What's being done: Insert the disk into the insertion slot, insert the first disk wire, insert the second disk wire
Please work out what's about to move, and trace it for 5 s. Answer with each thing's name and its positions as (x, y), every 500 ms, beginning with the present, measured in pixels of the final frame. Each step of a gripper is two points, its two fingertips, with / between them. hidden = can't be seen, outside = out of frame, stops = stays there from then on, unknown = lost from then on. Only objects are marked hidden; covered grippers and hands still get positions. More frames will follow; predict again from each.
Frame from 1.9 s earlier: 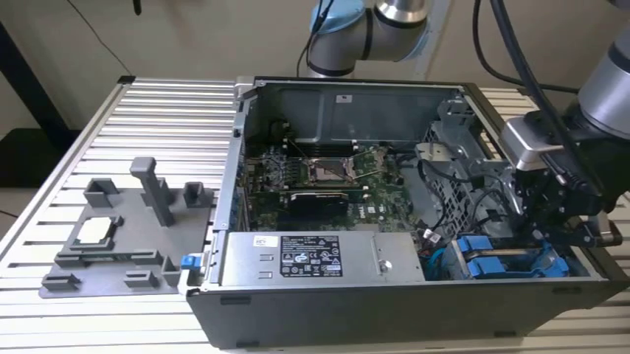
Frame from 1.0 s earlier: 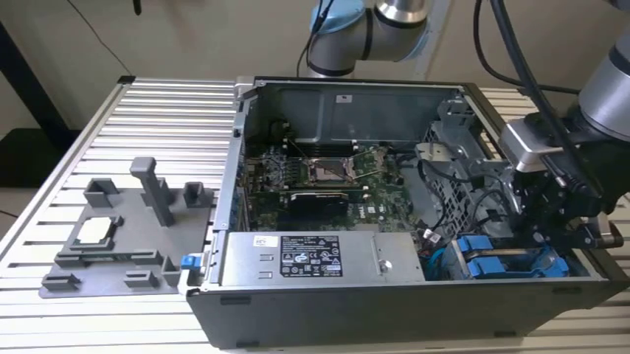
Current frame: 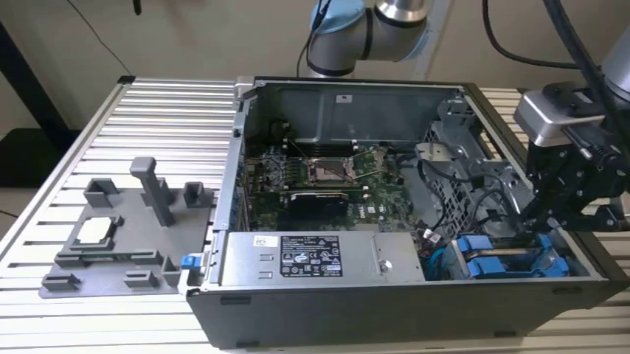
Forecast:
gripper: (533, 216)/(541, 228) (542, 205)/(551, 218) (548, 198)/(558, 210) (549, 198)/(558, 210) (548, 196)/(557, 208) (540, 186)/(548, 197) (530, 174)/(539, 184) (525, 166)/(532, 176) (523, 166)/(530, 176) (516, 166)/(523, 176) (506, 166)/(513, 176)

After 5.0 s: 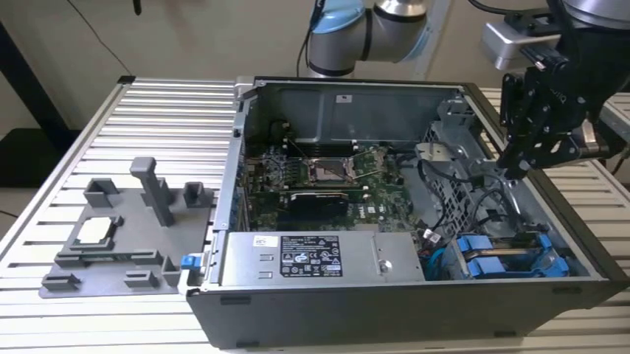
gripper: (506, 166)/(513, 176) (496, 167)/(503, 177) (490, 171)/(498, 181) (481, 168)/(488, 177) (479, 171)/(487, 180) (474, 172)/(482, 181) (472, 175)/(480, 183) stops

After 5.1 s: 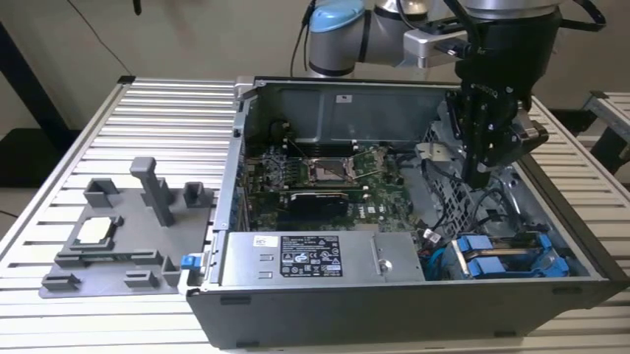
black disk cable: (446, 175) (446, 175) (446, 175) (446, 175) (450, 179) (456, 182) (463, 186) (470, 192) (476, 196) stops
gripper: (473, 180)/(476, 184) (473, 181)/(476, 184) (473, 181)/(476, 184) (474, 182)/(477, 185) (481, 190)/(484, 193) (491, 201)/(495, 204) (502, 211)/(506, 215) (514, 223)/(518, 226) (526, 232)/(531, 236) stops

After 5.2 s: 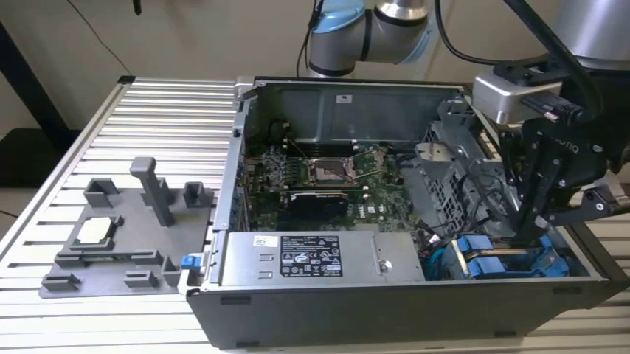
black disk cable: (478, 197) (475, 192) (471, 188) (467, 184) (467, 183) (467, 183) (465, 186) (466, 188) (469, 190) (472, 192) (473, 193)
gripper: (526, 229)/(530, 234) (517, 219)/(521, 223) (511, 209)/(514, 214) (506, 200)/(509, 205) (506, 198)/(508, 203) (507, 201)/(510, 205) (501, 204)/(504, 209) (502, 206)/(505, 210) (508, 212)/(511, 216) (515, 219)/(518, 224) (515, 218)/(518, 223)

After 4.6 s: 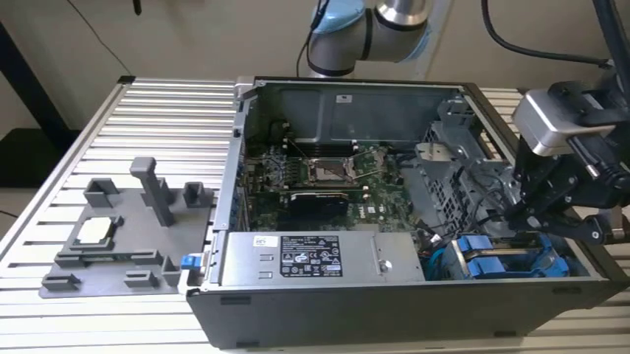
gripper: (516, 219)/(519, 224) (515, 218)/(517, 223) (515, 219)/(518, 224) (514, 221)/(516, 226) (513, 223)/(515, 228) (512, 224)/(514, 229) (512, 226)/(514, 230) (510, 227)/(512, 232) stops

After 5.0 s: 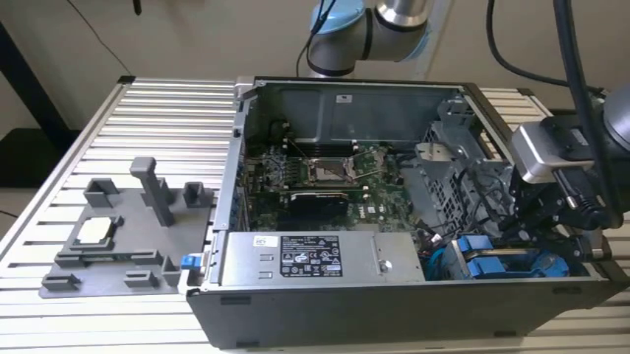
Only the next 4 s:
gripper: (509, 230)/(511, 235) (509, 231)/(511, 236) (508, 233)/(510, 238) (506, 232)/(510, 241) (505, 231)/(511, 242) (508, 227)/(513, 239) (513, 222)/(518, 233) (519, 214)/(525, 226) (522, 211)/(528, 223)

